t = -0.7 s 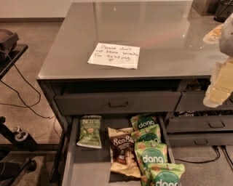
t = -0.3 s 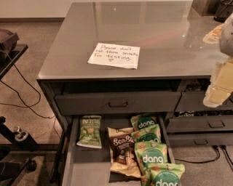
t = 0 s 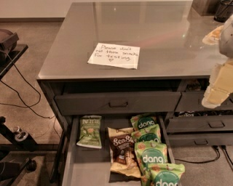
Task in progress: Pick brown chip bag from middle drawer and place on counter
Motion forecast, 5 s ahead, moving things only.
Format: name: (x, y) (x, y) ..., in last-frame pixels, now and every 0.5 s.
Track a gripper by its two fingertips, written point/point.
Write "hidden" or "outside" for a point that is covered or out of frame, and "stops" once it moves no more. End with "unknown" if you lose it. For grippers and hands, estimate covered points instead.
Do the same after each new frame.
robot gripper: (203, 41)/(206, 106) (188, 66)/(185, 126) (169, 87)/(162, 142) (153, 99)/(146, 151) (150, 106)/(143, 155) (144, 113)/(139, 158) (135, 117)/(132, 160) (129, 121)/(127, 162) (126, 126)/(124, 165) (122, 130)/(122, 168) (122, 134)/(121, 170)

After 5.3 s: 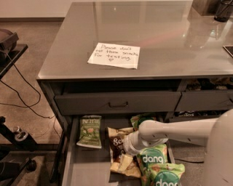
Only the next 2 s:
robot gripper: (122, 137)/(120, 171) (123, 140)/(122, 167) (125, 144)/(123, 163) (126, 147)/(125, 160) (127, 150)/(127, 157)

